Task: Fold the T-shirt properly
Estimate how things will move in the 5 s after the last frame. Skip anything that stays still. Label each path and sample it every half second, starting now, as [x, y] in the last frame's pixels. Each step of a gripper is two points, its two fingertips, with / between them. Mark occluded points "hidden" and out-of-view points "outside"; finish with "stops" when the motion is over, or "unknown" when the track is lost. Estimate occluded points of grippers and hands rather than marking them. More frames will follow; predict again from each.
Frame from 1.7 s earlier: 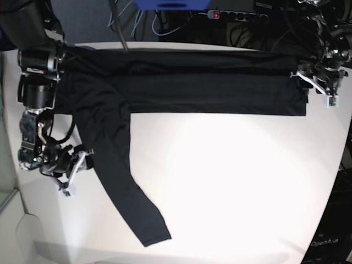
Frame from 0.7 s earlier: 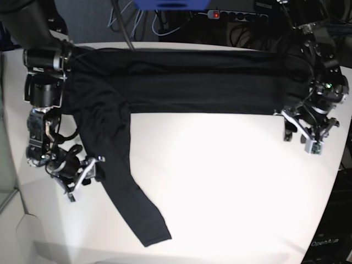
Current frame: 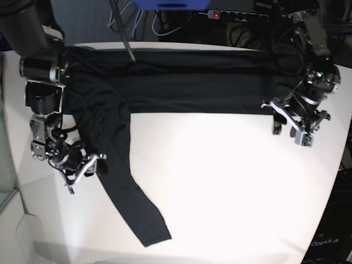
black long-sleeved T-shirt: [164, 100] [164, 100] [164, 100] [164, 100] [165, 99] [169, 96] [172, 93] [175, 89] stops
robot's left gripper: [290, 135]/[274, 132] [289, 131]/[274, 128] [289, 128]/[274, 125] [289, 126]/[274, 123] [289, 125]/[273, 122] [291, 128]/[276, 125] [292, 130]/[276, 126] stops
robot's right gripper: [107, 173]/[96, 174] [107, 172]/[96, 173] [112, 168]/[101, 169] [120, 164]/[119, 165] [116, 165]/[115, 165] [140, 153]/[139, 153] [166, 125]/[165, 125] [204, 98]/[203, 99] [209, 93]/[208, 94] [208, 93]/[207, 94] [213, 90]/[201, 101]

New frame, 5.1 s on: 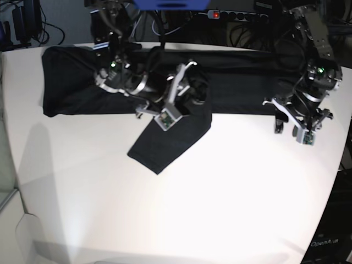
robot's left gripper: [292, 134]/[276, 130] [231, 186]/[215, 176] [159, 174]/[145, 163] [164, 150]/[150, 142] [149, 152]/[135, 146] [156, 153]/[142, 148] [144, 157]/[130, 152] [149, 155]/[135, 150] [146, 152]/[140, 149] [136, 143]/[135, 143] [190, 149]/[189, 149]
robot's right gripper: [203, 99]/[191, 110] [84, 118]/[72, 125] [34, 110]/[21, 113] [34, 113]/[20, 116] [36, 112]/[22, 115] [34, 114]/[21, 117] [34, 115]/[21, 117] [34, 114]/[20, 117] [34, 114]/[21, 117] [35, 114]/[21, 117] [40, 115]/[26, 119]

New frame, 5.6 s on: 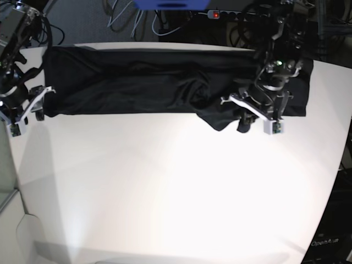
robot's left gripper: [244, 122]/[243, 122] [269, 104]/[268, 104] [293, 97]/[292, 97] [307, 89]/[307, 89] [305, 88]/[305, 88] [311, 80]/[302, 80] [316, 78]/[305, 77] [328, 80]/[317, 79] [327, 77]/[308, 76] [329, 78]/[309, 78] [337, 75]/[318, 77]
robot's right gripper: [45, 119]/[31, 123] [45, 123]/[31, 126] [44, 126]/[30, 130] [44, 126]/[30, 130] [47, 126]/[33, 130] [47, 126]/[33, 130] [47, 124]/[33, 128] [57, 107]/[48, 109] [63, 89]/[60, 89] [66, 88]/[63, 88] [67, 89]/[64, 89]

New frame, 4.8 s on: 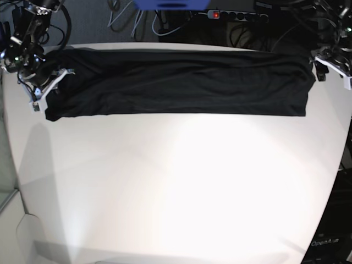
black long-sleeved T-shirt: [177, 83] [177, 83] [177, 83] [176, 84] [176, 86] [177, 87] [175, 87] [164, 88] [154, 87] [147, 87] [144, 87]
robot's left gripper: [339, 76]/[320, 78] [335, 79]/[316, 82] [325, 88]/[305, 89] [313, 89]/[293, 90] [311, 93]/[292, 94] [300, 97]/[297, 98] [301, 103]/[297, 102] [272, 115]/[268, 114] [222, 114]/[219, 112] [181, 106]/[178, 103] [166, 103]/[163, 99]

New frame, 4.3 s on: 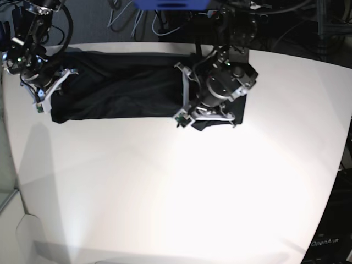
black long-sleeved T-shirt: [149, 87] [145, 87] [142, 86] stops
robot's left gripper: [193, 109]/[190, 106] [166, 103]/[163, 99] [163, 100]/[161, 96] [156, 98]/[154, 94] [159, 102]/[152, 90] [156, 110]/[146, 91] [176, 107]/[176, 107] [157, 88]/[157, 88] [144, 94]/[144, 94] [162, 97]/[162, 97] [146, 102]/[146, 102]

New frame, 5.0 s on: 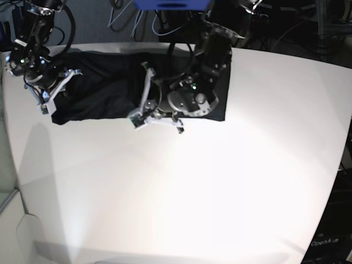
black long-sleeved T-shirt: [140, 86] [139, 87] [138, 87] [138, 88] [140, 88] [142, 88] [145, 89] [145, 89] [144, 89] [142, 91] [141, 94]
robot's left gripper: [146, 102]/[146, 102] [146, 110]/[146, 110] [199, 104]/[199, 104] [196, 106]/[195, 106] [203, 104]/[203, 104] [209, 104]/[209, 104] stops
robot's right gripper: [75, 91]/[72, 91] [75, 91]/[72, 91] [74, 92]/[71, 93] [68, 96]/[61, 98] [54, 98]/[41, 102] [57, 92]/[42, 94] [70, 96]/[56, 97] [70, 96]/[57, 97] [62, 98]/[61, 98] [57, 99]/[57, 99] [59, 106]/[58, 106]

